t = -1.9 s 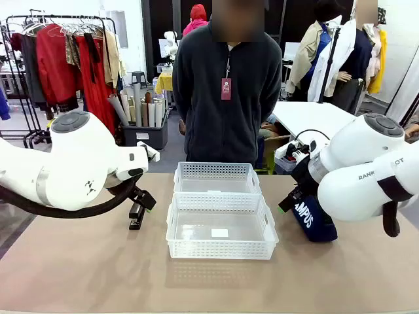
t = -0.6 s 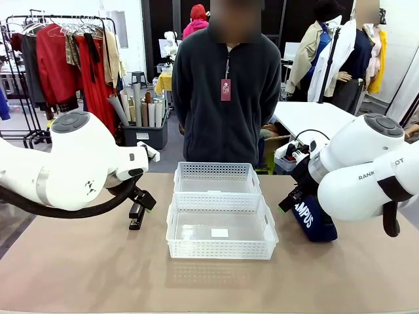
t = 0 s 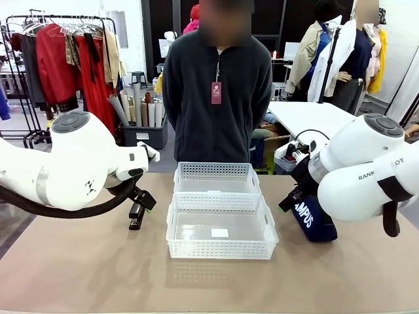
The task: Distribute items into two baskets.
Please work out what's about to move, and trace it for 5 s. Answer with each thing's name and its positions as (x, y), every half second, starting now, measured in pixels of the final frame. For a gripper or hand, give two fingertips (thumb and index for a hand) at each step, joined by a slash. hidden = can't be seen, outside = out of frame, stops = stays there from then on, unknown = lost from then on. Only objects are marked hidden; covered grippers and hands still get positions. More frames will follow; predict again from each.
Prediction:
robot's left gripper: (150, 209)/(128, 196) (157, 210)/(135, 197) (166, 203)/(145, 192) (157, 200)/(137, 188) (159, 200)/(139, 188) (157, 203)/(138, 191) (144, 201)/(128, 192) (161, 164)/(151, 171) (156, 157)/(150, 170) (157, 158)/(151, 172) (145, 121)/(150, 152)
robot's right gripper: (299, 196)/(280, 210) (293, 203)/(273, 215) (292, 193)/(272, 201) (292, 186)/(271, 192) (292, 187)/(271, 193) (291, 188)/(270, 192) (286, 181)/(267, 178) (281, 166)/(267, 152) (280, 163)/(269, 145) (279, 163)/(268, 143) (278, 138)/(277, 108)

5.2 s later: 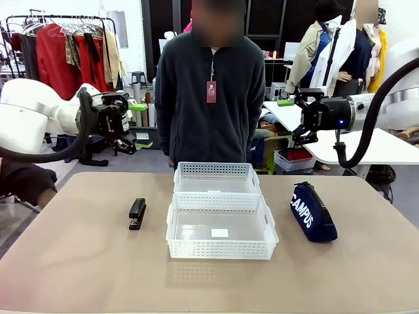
hand on the left: (175, 168)/(173, 172) (174, 172)/(171, 177) (174, 176)/(170, 181) (174, 178)/(169, 184) (175, 177)/(171, 183) (174, 177)/(170, 183) (174, 177)/(170, 183) (174, 177)/(170, 183) (173, 179)/(169, 185) (174, 179)/(170, 185) (176, 177)/(173, 183)
hand on the right: outside outside outside (265, 164)/(271, 167) (259, 170)/(264, 173) (265, 162)/(271, 165) (253, 147)/(260, 157) (253, 143)/(268, 158) (270, 152)/(293, 166) (275, 155)/(298, 168) (275, 154)/(299, 169)
robot's left gripper: (145, 111)/(151, 144) (147, 106)/(152, 139) (147, 107)/(152, 139) (140, 99)/(142, 131) (139, 94)/(141, 127) (138, 88)/(140, 121) stops
robot's right gripper: (277, 134)/(278, 104) (276, 129)/(278, 100) (277, 129)/(280, 99) (283, 125)/(287, 95) (288, 120)/(293, 89) (290, 117)/(295, 85) stops

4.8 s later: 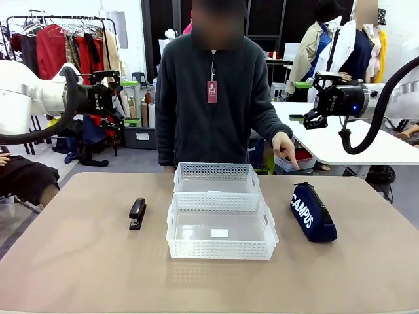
navy CAMPUS pencil case: (313, 213) (313, 213) (313, 213) (313, 213) (313, 213) (313, 213) (313, 213) (313, 213) (313, 213) (313, 212) (315, 203)
hand on the left: (175, 178)/(171, 184) (179, 175)/(175, 182) (180, 175)/(177, 181) (181, 175)/(177, 181) (181, 174)/(178, 181) (182, 174)/(179, 181) (183, 174)/(180, 181) outside outside outside outside
robot's right gripper: (290, 116)/(296, 85) (293, 124)/(292, 94) (306, 131)/(288, 109) (328, 155)/(301, 140) (338, 168)/(308, 158) (338, 178)/(307, 170) (337, 200)/(308, 200) (329, 204)/(301, 203) (322, 205)/(301, 205) (317, 206)/(310, 206) (318, 199)/(314, 199)

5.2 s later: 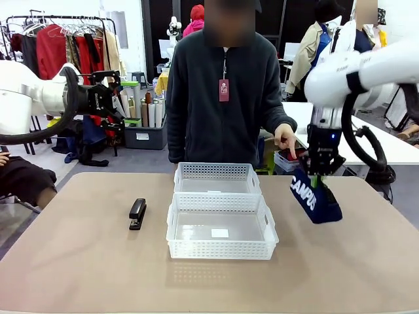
navy CAMPUS pencil case: (316, 196) (313, 148) (316, 115) (317, 95) (317, 96) (317, 98) (317, 98) (317, 98) (317, 99) (312, 100) (293, 96)
hand on the left: outside (182, 175)/(179, 181) (180, 174)/(177, 181) (179, 174)/(176, 180) (178, 174)/(175, 180) (177, 173)/(174, 180) (174, 175)/(171, 181) (174, 176)/(170, 182) (175, 175)/(171, 181) (179, 170)/(177, 176) (182, 169)/(180, 175)
hand on the right: (276, 144)/(295, 158) (263, 154)/(269, 158) (257, 165)/(260, 170) (253, 166)/(256, 171) (253, 149)/(256, 154) (254, 133)/(257, 138) (239, 131)/(243, 141) (234, 142)/(238, 162) (233, 144)/(238, 164) (232, 139)/(238, 160) (233, 137)/(239, 157)
robot's right gripper: (318, 189)/(314, 189) (317, 139)/(313, 139) (321, 105)/(318, 104) (326, 83)/(322, 82) (325, 87)/(321, 86) (325, 87)/(321, 86) (325, 87)/(321, 86) (325, 87)/(321, 86) (325, 87)/(321, 86) (320, 91)/(317, 90) (299, 87)/(296, 87)

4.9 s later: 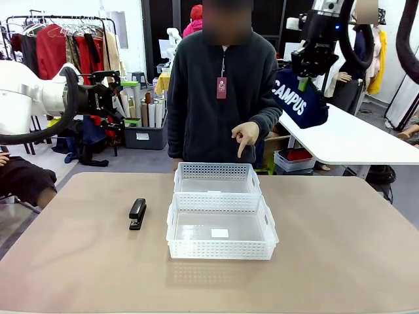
navy CAMPUS pencil case: (299, 99) (268, 90) (241, 98) (236, 111) (228, 125) (228, 133) stops
hand on the left: (182, 169)/(179, 175) (183, 169)/(180, 175) (182, 168)/(180, 174) (182, 164)/(177, 171) (189, 121)/(171, 111) (192, 111)/(170, 107) (192, 113)/(171, 110) (192, 121)/(177, 124) (192, 134)/(187, 144) (194, 147)/(192, 164) (195, 148)/(192, 166)
hand on the right: (233, 137)/(239, 157) (234, 137)/(239, 157) (233, 138)/(238, 156) (234, 140)/(236, 149) (254, 170)/(259, 175) (252, 172)/(255, 177) stops
robot's right gripper: (305, 90)/(302, 89) (275, 81)/(272, 82) (248, 91)/(246, 92) (247, 104)/(247, 106) (237, 116)/(236, 118) (237, 124)/(236, 126) stops

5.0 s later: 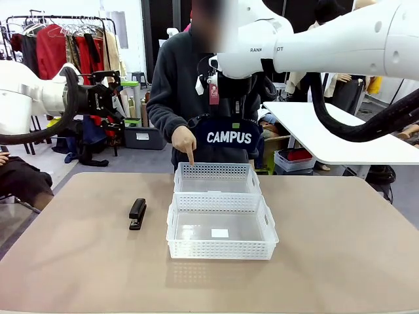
navy CAMPUS pencil case: (228, 133) (228, 133) (225, 147) (221, 161) (220, 171) (220, 179) (222, 182) stops
hand on the left: (195, 148)/(192, 166) (195, 146)/(193, 165) (194, 143)/(191, 160) (194, 143)/(190, 160) (194, 144)/(190, 161) (194, 145)/(190, 163) (193, 145)/(189, 163) (191, 146)/(186, 161) (181, 158)/(176, 165) (175, 175)/(171, 181) (173, 175)/(169, 181)
robot's right gripper: (236, 124)/(236, 126) (236, 124)/(236, 126) (234, 136)/(234, 138) (228, 154)/(228, 156) (226, 164)/(226, 166) (226, 170)/(226, 172) (229, 174)/(229, 176) (229, 171)/(229, 178) (229, 162)/(229, 176) (230, 154)/(229, 168) (229, 145)/(226, 158)

